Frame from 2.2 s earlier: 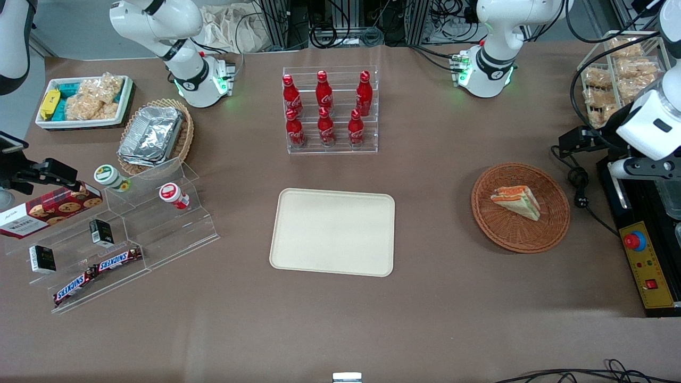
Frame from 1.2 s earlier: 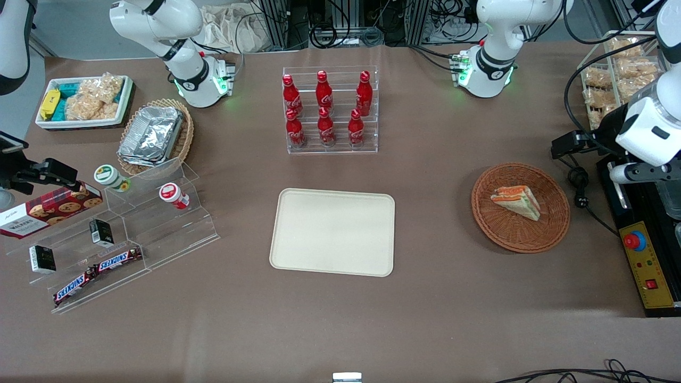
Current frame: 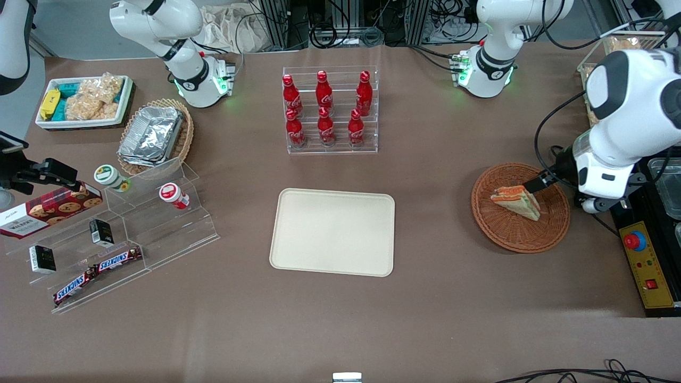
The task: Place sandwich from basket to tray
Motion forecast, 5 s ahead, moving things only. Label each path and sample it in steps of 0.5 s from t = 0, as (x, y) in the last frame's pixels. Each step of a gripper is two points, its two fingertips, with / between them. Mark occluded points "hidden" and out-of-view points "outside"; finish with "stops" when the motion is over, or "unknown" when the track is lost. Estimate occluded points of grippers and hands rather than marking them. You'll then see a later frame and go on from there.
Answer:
wrapped triangular sandwich: (517, 201) (517, 201) (517, 201) (517, 201) (517, 201) (517, 201) (517, 201) (518, 201) (526, 199) (529, 197) (499, 202)
gripper: (530, 193)/(557, 175) (520, 200)/(543, 181) (515, 203)/(535, 182) (509, 209)/(526, 187) (512, 209)/(527, 187) (513, 212)/(526, 189) (513, 211)/(524, 189) (517, 205)/(520, 198) (527, 200)/(529, 194) (532, 197)/(537, 192) (492, 197)/(498, 193)

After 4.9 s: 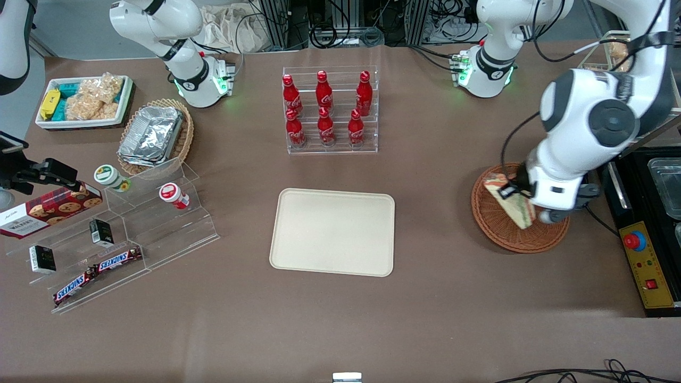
wrapped triangular sandwich: (511, 200) (459, 207) (413, 213) (387, 221) (378, 228) stops
gripper: (507, 198)/(513, 194) (449, 194)/(455, 192) (402, 200)/(409, 199) (381, 210)/(387, 211) (373, 220)/(379, 221) (372, 223)/(378, 224) (365, 223)/(385, 226) (360, 231)/(390, 232) (389, 233)/(422, 229) (419, 219)/(454, 213) (476, 196)/(514, 189)

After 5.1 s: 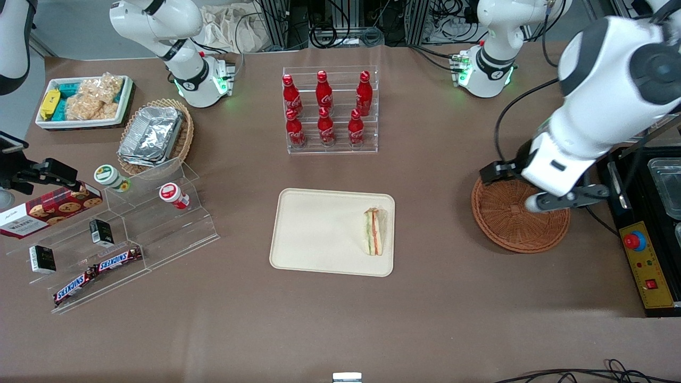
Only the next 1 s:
gripper: (487, 190)/(525, 184) (523, 160)/(563, 154) (530, 141)/(571, 135)

